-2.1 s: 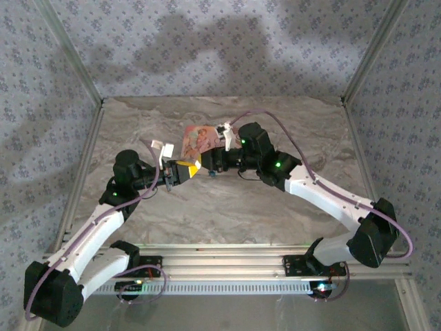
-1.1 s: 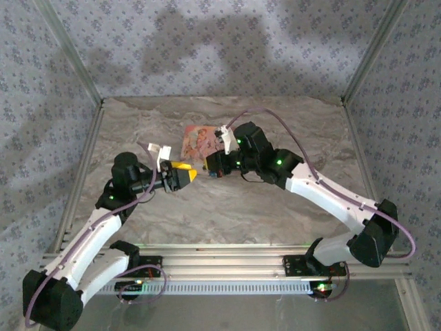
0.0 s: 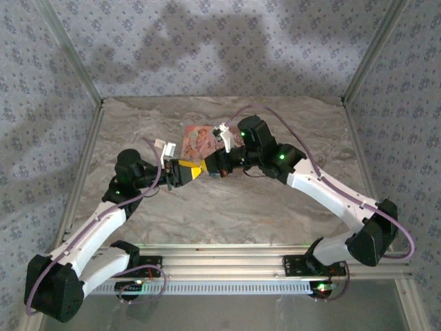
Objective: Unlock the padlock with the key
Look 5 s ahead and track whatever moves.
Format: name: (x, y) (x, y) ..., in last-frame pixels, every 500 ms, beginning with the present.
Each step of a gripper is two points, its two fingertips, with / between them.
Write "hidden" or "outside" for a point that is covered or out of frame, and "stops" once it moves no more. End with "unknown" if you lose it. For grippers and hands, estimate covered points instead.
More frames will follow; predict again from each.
small silver key: (202, 170) (199, 168) (196, 166) (193, 163) (203, 168) (203, 168) (202, 174) (193, 179) (183, 184) (182, 193) (181, 194)
robot's left gripper: (199, 167)/(200, 170) (200, 168)/(200, 168) (198, 168)/(198, 168) (187, 162)/(192, 164) (200, 167)/(201, 171) (202, 168)/(202, 169) (201, 169)/(201, 169) (192, 178)/(192, 178) (181, 185)/(181, 185) (180, 196)/(180, 196) (179, 195)/(180, 195)
robot's right gripper: (202, 164)/(202, 164) (202, 164)/(202, 164) (203, 164)/(203, 164) (206, 161)/(206, 161) (205, 160)/(205, 160) (203, 160)/(203, 160) (203, 159)/(203, 159) (213, 162)/(224, 160) (215, 176)/(230, 175) (203, 174)/(217, 174) (207, 170)/(219, 172)

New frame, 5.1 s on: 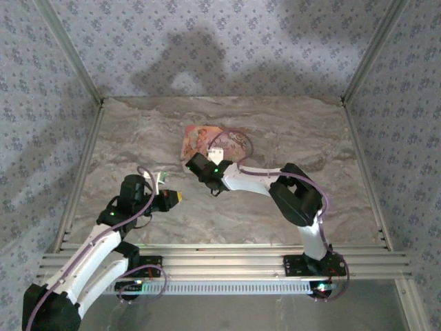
pink illustrated box: (214, 149) (213, 149) (213, 150) (210, 154) (208, 158) (206, 163) (206, 166) (205, 163) (203, 159) (205, 157) (207, 156)
small blue padlock: hidden hidden hidden hidden (205, 173) (207, 183) hidden hidden hidden hidden hidden
small silver key: (181, 194) (183, 195) (185, 197) (194, 188) (201, 184) (199, 182) (187, 187) (180, 191) (177, 190) (181, 189) (186, 189)
robot's left gripper: (179, 195)/(180, 195) (178, 197)/(178, 197) (182, 199)/(182, 199) (192, 192)/(192, 192) (202, 189)/(202, 189) (202, 184)/(202, 184) (182, 186)/(182, 186) (176, 189)/(177, 189) (175, 189)/(175, 189) (175, 190)/(175, 190) (184, 191)/(184, 191)
robot's right gripper: (207, 171)/(218, 172) (211, 171)/(216, 171) (209, 174)/(213, 173) (210, 173)/(213, 173) (212, 171)/(214, 172) (214, 171)/(214, 171) (201, 194)/(214, 192) (202, 188)/(214, 187) (203, 181)/(212, 181) (205, 177)/(209, 176) (214, 177)/(218, 177)

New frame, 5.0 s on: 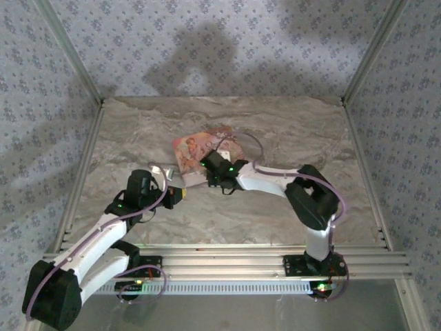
pink illustrated box: (207, 156) (237, 159) (211, 162) (207, 164) (208, 164) (208, 164) (207, 164) (208, 161) (210, 157) (209, 155) (207, 153)
small silver key: (186, 189) (195, 192) (203, 193) (207, 184) (208, 180) (196, 183) (184, 189) (181, 192) (180, 192) (183, 193) (186, 194)
robot's left gripper: (183, 191)/(184, 191) (193, 196)/(193, 196) (202, 198)/(202, 198) (206, 189)/(206, 189) (206, 185)/(206, 185) (196, 184)/(196, 184) (181, 190)/(181, 190) (179, 194)/(180, 194) (179, 194)/(179, 194) (179, 195)/(179, 195) (188, 198)/(188, 198)
robot's right gripper: (214, 177)/(218, 177) (229, 181)/(233, 181) (216, 173)/(219, 174) (214, 175)/(217, 175) (212, 172)/(212, 172) (211, 177)/(212, 177) (204, 192)/(216, 191) (207, 184)/(216, 184) (210, 179)/(215, 179) (210, 178)/(212, 178) (209, 175)/(210, 175)

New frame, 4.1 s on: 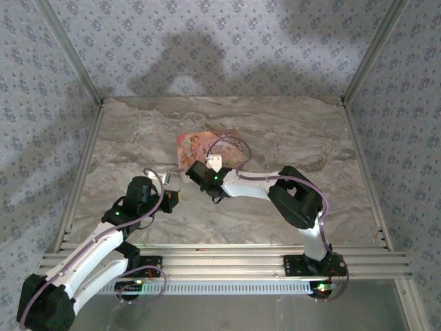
small silver key: (180, 192) (183, 193) (187, 194) (189, 194) (180, 197) (178, 197) (177, 198) (176, 199) (178, 200) (180, 200) (185, 197)
robot's left gripper: (178, 194)/(179, 194) (180, 196)/(180, 196) (188, 197)/(189, 197) (186, 197)/(187, 197) (178, 199)/(178, 199) (176, 198)/(176, 198) (175, 199)/(176, 199) (175, 199)/(175, 199) (175, 200)/(175, 200) (180, 201)/(180, 201) (187, 201)/(188, 201)
robot's right gripper: (211, 178)/(214, 178) (210, 178)/(211, 178) (209, 176)/(210, 176) (212, 181)/(215, 180) (197, 180)/(210, 180) (201, 178)/(213, 178) (201, 176)/(212, 176) (202, 174)/(211, 174) (203, 173)/(206, 173) (205, 178)/(209, 178) (206, 177)/(209, 177)

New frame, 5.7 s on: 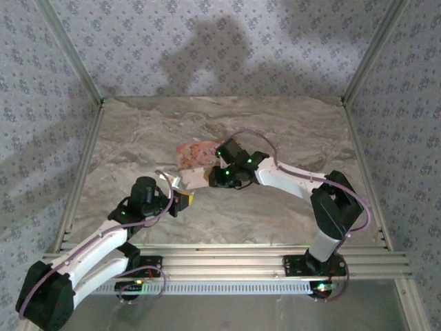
small silver key: (193, 194) (188, 197) (187, 197) (187, 197) (189, 198) (198, 200) (201, 196) (203, 192) hidden hidden hidden
robot's left gripper: (191, 196)/(191, 196) (187, 199)/(187, 199) (186, 200)/(186, 200) (186, 201)/(186, 201) (187, 201)/(187, 201) (197, 204)/(197, 204) (203, 197)/(203, 197) (202, 193)/(202, 193) (199, 192)/(199, 192) (174, 196)/(174, 196) (169, 199)/(170, 199)
robot's right gripper: (211, 183)/(215, 184) (215, 196)/(219, 195) (213, 189)/(223, 187) (214, 188)/(222, 186) (216, 186)/(220, 185) (214, 180)/(217, 180) (209, 183)/(212, 184) (208, 182)/(211, 182) (211, 181)/(211, 181) (190, 195)/(202, 193) (196, 186)/(208, 185)

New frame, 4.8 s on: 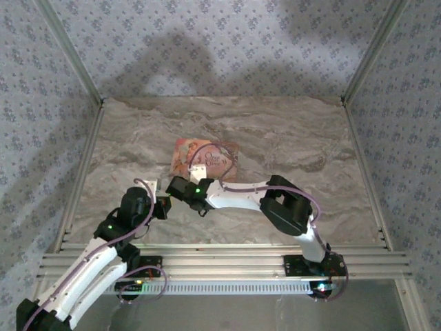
pink illustrated box: (203, 164) (207, 158) (207, 154) (207, 151) (208, 153) (209, 156) stops
small silver key: hidden hidden hidden hidden (181, 197) (188, 195) (196, 192) (201, 188) (205, 187) stops
robot's left gripper: (169, 199)/(170, 199) (169, 200)/(170, 200) (169, 200)/(170, 200) (169, 200)/(170, 200) (173, 201)/(173, 201) (187, 198)/(187, 198) (193, 197)/(193, 197) (198, 191)/(199, 191) (203, 191)/(203, 191) (202, 187)/(203, 187) (202, 187)/(202, 187)
robot's right gripper: (194, 188)/(206, 188) (201, 179)/(212, 180) (202, 176)/(212, 176) (207, 174)/(210, 174) (205, 177)/(208, 176) (206, 177)/(209, 177) (206, 182)/(209, 182) (207, 182)/(210, 182) (205, 180)/(208, 180) stops

